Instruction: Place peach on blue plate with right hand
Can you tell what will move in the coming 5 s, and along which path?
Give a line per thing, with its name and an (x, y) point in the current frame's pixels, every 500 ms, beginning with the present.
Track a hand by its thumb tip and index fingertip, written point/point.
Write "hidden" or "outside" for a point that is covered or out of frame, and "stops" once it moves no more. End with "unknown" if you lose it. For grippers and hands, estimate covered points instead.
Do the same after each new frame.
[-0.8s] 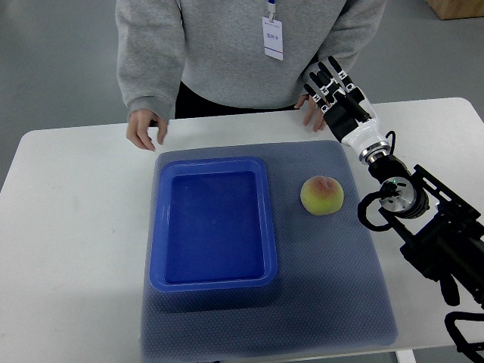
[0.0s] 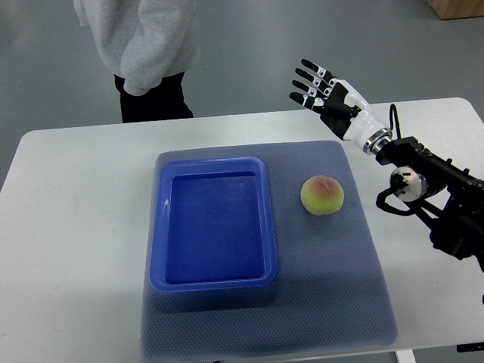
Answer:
yellow-red peach: (322, 195) (322, 195) (322, 195) (322, 195) (322, 195) (322, 164) (293, 118) (231, 126) (211, 159) (224, 179) (229, 190)
black and white robot hand: (291, 95)/(302, 61) (330, 166)/(300, 125) (329, 185)/(293, 149) (337, 207)/(300, 173) (334, 210)/(301, 178) (331, 179)/(303, 148) (304, 135)/(272, 102) (240, 143)/(211, 109) (218, 174)/(195, 143) (230, 193)/(208, 163) (234, 198)/(208, 168)

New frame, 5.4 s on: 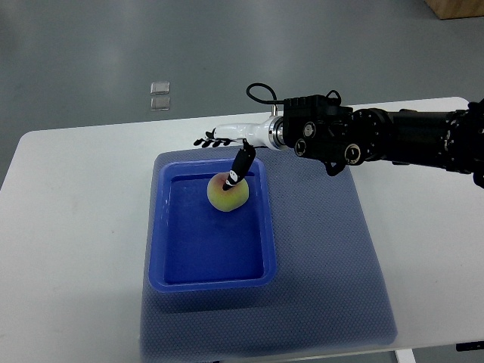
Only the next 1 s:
black and white robot hand: (225, 188)/(195, 144) (206, 76)/(218, 33) (315, 73)/(330, 58)

